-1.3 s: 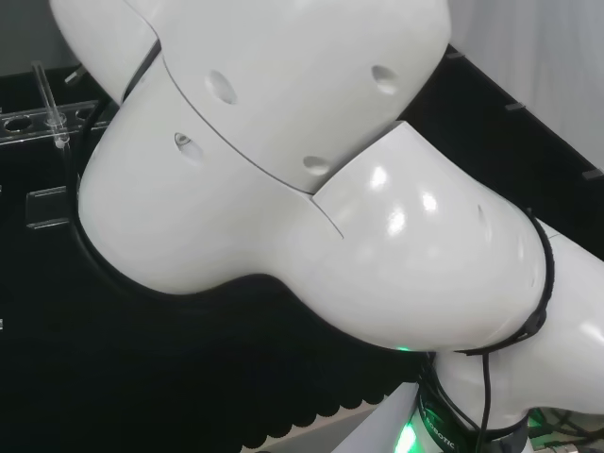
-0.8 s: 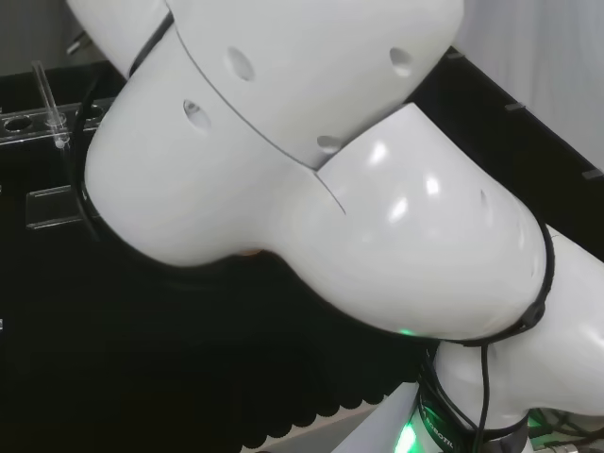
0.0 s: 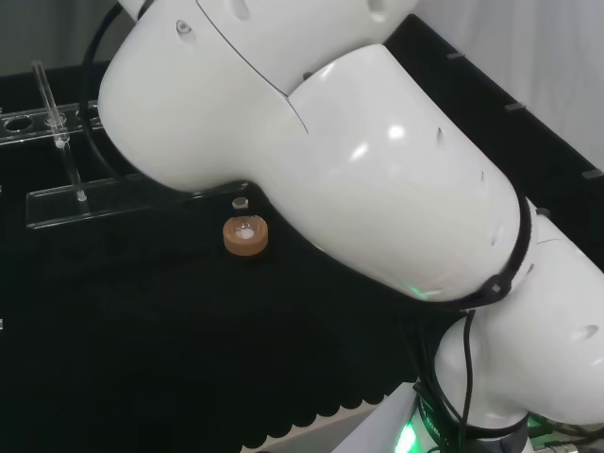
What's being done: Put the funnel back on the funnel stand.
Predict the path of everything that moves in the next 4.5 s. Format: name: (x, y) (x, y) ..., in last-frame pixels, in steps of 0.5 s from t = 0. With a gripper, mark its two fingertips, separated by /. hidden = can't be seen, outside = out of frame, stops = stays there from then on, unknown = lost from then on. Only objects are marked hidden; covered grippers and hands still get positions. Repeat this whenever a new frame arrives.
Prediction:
robot gripper: (226, 93)/(234, 79) (231, 84)/(238, 71) (234, 83)/(242, 70) (239, 92)/(246, 79) (242, 105)/(250, 92) (243, 112)/(251, 99) (238, 115)/(252, 92) (232, 117)/(253, 81) (259, 108)/(281, 72) (276, 102)/(298, 66)

